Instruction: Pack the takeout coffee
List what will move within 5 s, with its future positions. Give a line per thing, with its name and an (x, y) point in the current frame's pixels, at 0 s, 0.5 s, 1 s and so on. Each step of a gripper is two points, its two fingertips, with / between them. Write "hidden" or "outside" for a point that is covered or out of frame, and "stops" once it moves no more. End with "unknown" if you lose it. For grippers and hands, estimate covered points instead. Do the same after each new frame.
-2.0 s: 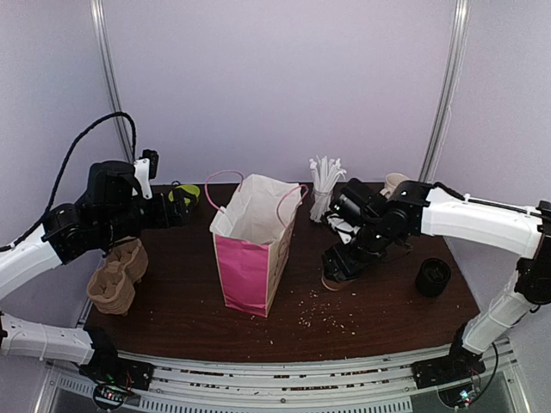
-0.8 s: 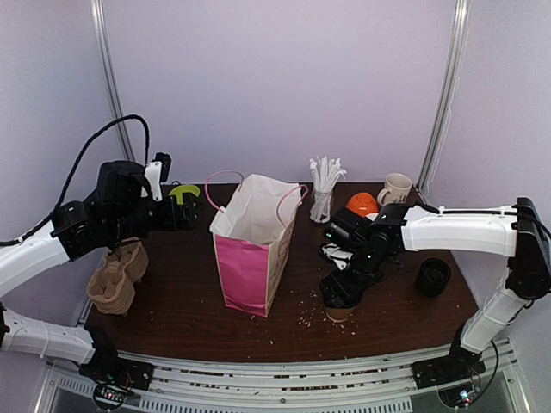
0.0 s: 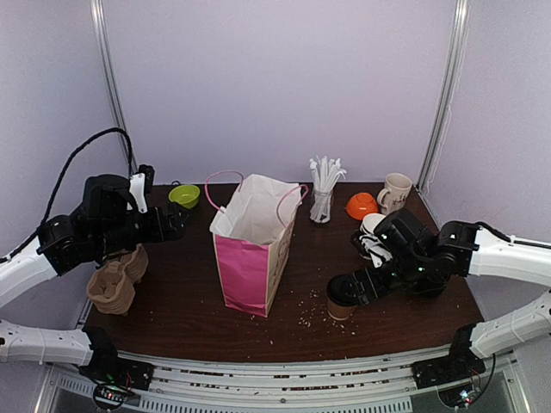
pink and white paper bag: (254, 242) (254, 242) (254, 242) (254, 241) (269, 231) (276, 221) (275, 221) (275, 221) (284, 220) stops
robot's left gripper: (160, 217)/(192, 213) (164, 222)/(195, 218) (171, 253)/(192, 254) (212, 328)/(214, 329) (238, 311)/(238, 311) (244, 289)/(247, 289) (226, 306)/(247, 311) (262, 296)/(282, 302) (274, 293)/(294, 300) stops
robot's right gripper: (342, 295)/(370, 284) (346, 290)/(374, 287) (358, 267)/(383, 273) (357, 267)/(384, 272) (356, 272)/(383, 277) (352, 277)/(377, 282) (353, 293)/(374, 298) (361, 289)/(375, 301) (355, 287)/(369, 301) (354, 291)/(365, 303) (353, 294)/(361, 304)

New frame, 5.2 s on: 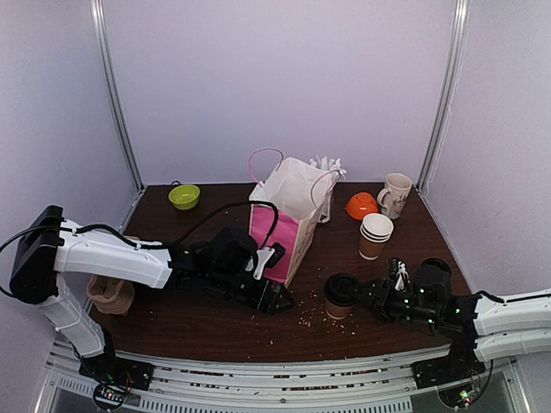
brown coffee cup with black lid: (341, 295) (341, 295) (341, 296) (341, 296) (339, 296) (337, 296) (338, 296) (340, 294) (334, 280) stops
robot's left gripper: (273, 298)/(293, 305) (270, 296)/(291, 304) (260, 295)/(280, 304) (251, 296)/(271, 306) (247, 297)/(267, 307) (244, 297)/(264, 307) (243, 296)/(263, 306) (227, 282)/(249, 291) (196, 228)/(223, 232) (224, 169)/(257, 173) (246, 181)/(271, 191)
robot's right gripper: (351, 294)/(359, 303) (351, 288)/(372, 301) (336, 271)/(368, 269) (334, 292)/(361, 275) (332, 300)/(353, 280) (331, 298)/(351, 278) (332, 298)/(350, 280) (335, 294)/(352, 277) (330, 275)/(347, 260) (339, 281)/(356, 265) (342, 279)/(359, 263)

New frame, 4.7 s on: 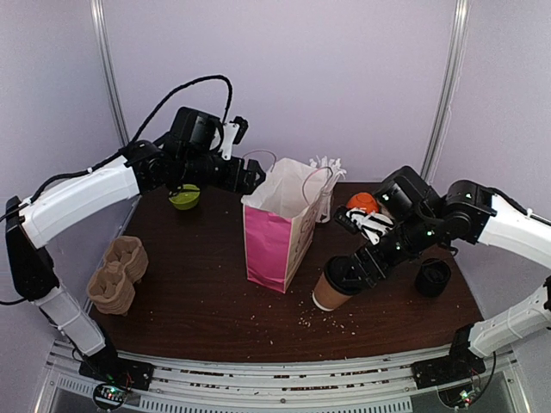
pink and white paper bag: (282, 222) (279, 221) (265, 218) (238, 215) (253, 234) (268, 240) (279, 252) (284, 267) (277, 283) (269, 298) (282, 291)
brown coffee cup with black lid: (337, 283) (337, 273) (341, 257) (352, 232) (346, 198) (317, 212) (306, 245) (305, 276) (312, 287) (319, 290) (321, 277)
brown cardboard cup carrier: hidden hidden hidden (234, 228) (243, 235) (268, 255) (275, 264) (276, 271) hidden hidden (274, 282)
robot's left gripper: (235, 171)/(265, 179) (249, 182)/(267, 190) (251, 178)/(252, 178) (231, 181)/(231, 182) (249, 209)/(250, 209) (256, 202)/(256, 203) (270, 222)/(271, 222) (284, 235)/(285, 236) (293, 251)/(294, 251) (282, 285)/(283, 285) (291, 264)/(292, 264)
robot's right gripper: (340, 281)/(357, 266) (342, 273)/(360, 258) (346, 256)/(363, 241) (355, 230)/(377, 216) (351, 198)/(375, 187) (324, 214)/(343, 203) (311, 246)/(330, 233) (310, 288)/(327, 273) (313, 297)/(331, 281) (327, 301)/(345, 286) (331, 286)/(348, 272)

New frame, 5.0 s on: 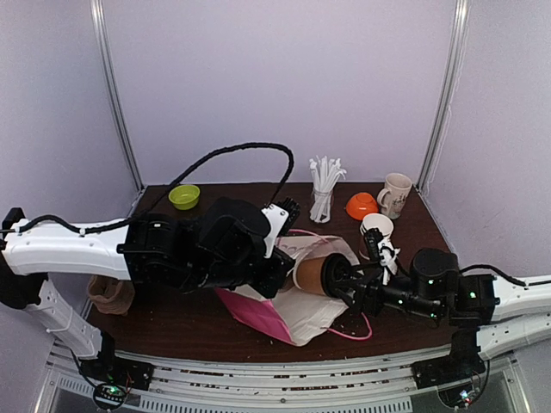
pink and white paper bag: (284, 290) (291, 279) (290, 282) (283, 285) (280, 286) (276, 287) (269, 288) (265, 288) (262, 288) (259, 287) (258, 285)
brown coffee cup with black lid: (321, 275) (325, 266) (312, 276) (305, 277) (300, 276) (293, 277) (284, 277) (279, 277) (275, 277) (271, 276) (268, 276)
robot's left gripper: (292, 263)/(292, 263) (298, 249)/(299, 250) (301, 251)/(302, 252) (295, 255)/(295, 255) (291, 258)/(292, 258) (289, 261)/(290, 261) (279, 265)/(280, 265) (274, 268)/(274, 268) (277, 268)/(278, 269) (271, 265)/(295, 277) (247, 250)/(279, 268)
robot's right gripper: (331, 286)/(349, 272) (336, 280)/(353, 262) (314, 291)/(332, 270) (303, 290)/(322, 270) (298, 290)/(318, 273) (288, 284)/(311, 268) (283, 285)/(305, 270) (279, 285)/(302, 270) (278, 284)/(301, 270) (272, 283)/(295, 268) (269, 282)/(292, 267)

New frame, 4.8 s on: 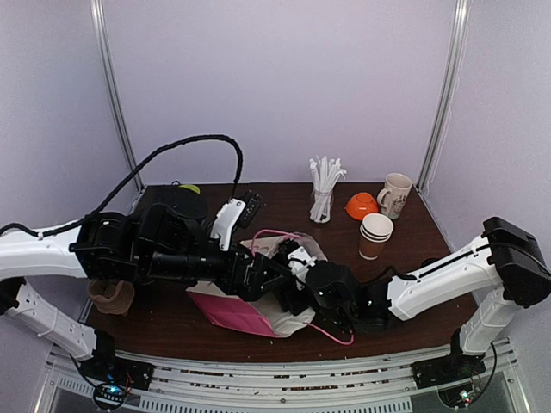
pink and white paper bag: (258, 286) (257, 283) (255, 282) (256, 279) (258, 275) (268, 274) (281, 276) stops
brown coffee cup with black lid: (269, 276) (265, 274) (263, 274) (261, 277) (258, 279) (257, 281) hidden hidden hidden hidden hidden
robot's left gripper: (256, 257)/(288, 275) (207, 216)/(238, 229) (196, 221)/(224, 220) (203, 267)/(223, 266) (218, 277)/(231, 275) (236, 288)/(250, 284) (243, 290)/(259, 287) stops
robot's right gripper: (270, 282)/(293, 268) (267, 281)/(290, 266) (265, 282)/(288, 266) (262, 281)/(285, 266) (258, 283)/(279, 267) (271, 281)/(291, 263) (282, 282)/(300, 263) (281, 282)/(300, 264) (279, 283)/(297, 266) (276, 285)/(295, 268) (273, 285)/(291, 268)

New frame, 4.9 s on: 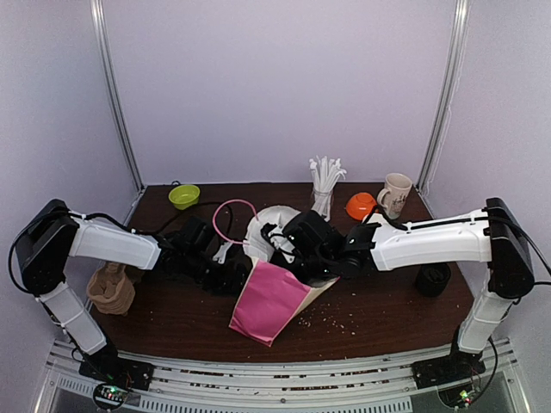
pink and white paper bag: (277, 274) (278, 275) (278, 275) (283, 277) (292, 278) (297, 278) (302, 279) (330, 285) (352, 290) (368, 293) (370, 294)
brown coffee cup with black lid: hidden hidden hidden hidden hidden hidden (314, 285) (338, 290) (351, 294) (361, 298) (361, 298)
robot's left gripper: (241, 292)/(257, 289) (241, 292)/(257, 290) (241, 292)/(257, 290) (240, 294)/(258, 293) (240, 292)/(258, 291) (238, 292)/(257, 291) (237, 289)/(256, 288) (235, 277)/(256, 276) (235, 242)/(257, 241) (257, 225)/(272, 225) (291, 224)/(302, 227)
robot's right gripper: (273, 285)/(292, 268) (271, 284)/(289, 268) (268, 283)/(293, 263) (272, 285)/(301, 264) (280, 287)/(308, 264) (281, 275)/(311, 253) (282, 259)/(314, 236) (290, 234)/(324, 213) (298, 240)/(332, 219) (304, 231)/(339, 213) (306, 233)/(341, 215)

